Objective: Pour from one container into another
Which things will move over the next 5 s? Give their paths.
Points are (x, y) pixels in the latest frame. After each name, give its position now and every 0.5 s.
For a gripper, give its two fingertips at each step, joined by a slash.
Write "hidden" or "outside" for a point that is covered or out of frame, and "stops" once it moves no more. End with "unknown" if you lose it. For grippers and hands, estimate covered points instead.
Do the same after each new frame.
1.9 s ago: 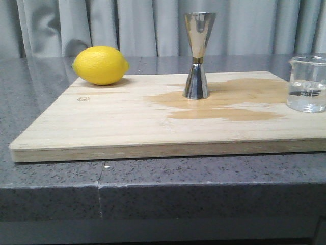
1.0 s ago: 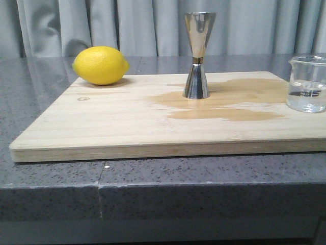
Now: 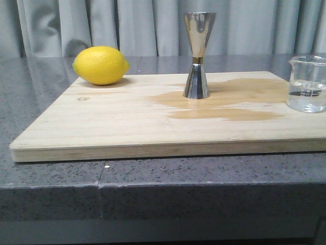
robot's left gripper: outside outside outside outside outside outside (44, 3)/outside (138, 41)/(155, 37) (191, 57)/(208, 57) (204, 58)/(218, 59) (208, 48)/(218, 49)

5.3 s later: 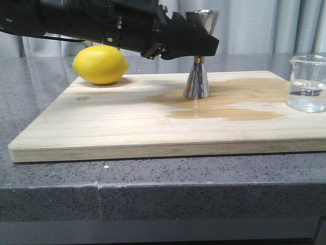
steel jigger: (200, 54) (200, 54) (208, 39) (200, 35) (188, 30) stops
small glass beaker: (309, 84) (309, 84) (309, 84) (309, 84) (309, 84) (309, 84) (309, 84) (309, 84) (306, 83) (295, 68) (287, 24)
robot's left gripper: (208, 47)/(218, 48) (208, 48)/(216, 48) (216, 30)/(224, 29) (210, 26)/(218, 25) (197, 24)/(203, 22) stops
robot's right gripper: outside outside outside outside outside outside (309, 67)/outside (282, 76)/outside (280, 87)/(310, 84) (282, 83)/(308, 80) (269, 17)/(295, 15)

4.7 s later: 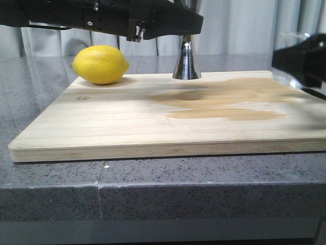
steel jigger: (187, 33) (188, 32) (203, 30) (206, 32) stops
small glass beaker: (292, 60) (283, 0) hidden hidden hidden hidden hidden hidden hidden hidden hidden
robot's left gripper: (197, 25)/(203, 23) (197, 24)/(203, 23) (214, 19)/(220, 18) (219, 21)/(225, 20) stops
robot's right gripper: (276, 62)/(302, 61) outside outside outside outside outside outside outside outside outside outside

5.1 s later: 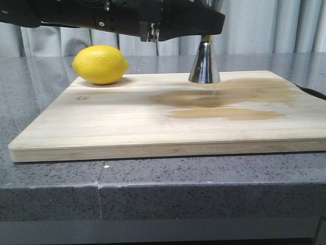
steel jigger: (207, 33) (206, 33) (206, 34) (206, 34) (206, 34) (206, 34) (206, 34) (206, 34) (206, 34) (196, 30) (193, 39)
small glass beaker: hidden hidden hidden hidden (272, 42) (264, 65) stops
robot's left gripper: (219, 23)/(225, 21) (219, 23)/(225, 21) (219, 23)/(225, 21) (219, 23)/(225, 22) (219, 23)/(225, 22) (219, 23)/(225, 22) (219, 23)/(225, 22) (219, 23)/(225, 22) (219, 23)/(225, 22) (207, 19)/(212, 19) (203, 25)/(208, 26)
robot's right gripper: outside outside outside (281, 2)/(308, 1) (257, 43)/(282, 41) (248, 68)/(271, 65) (242, 69)/(277, 65) (263, 25)/(305, 20) outside outside outside

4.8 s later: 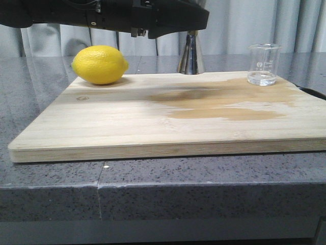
steel jigger: (193, 28) (193, 56) stops
robot's left gripper: (203, 16)/(209, 17) (203, 49)/(208, 50) (201, 51)/(209, 54) (144, 27)/(153, 29) outside stops

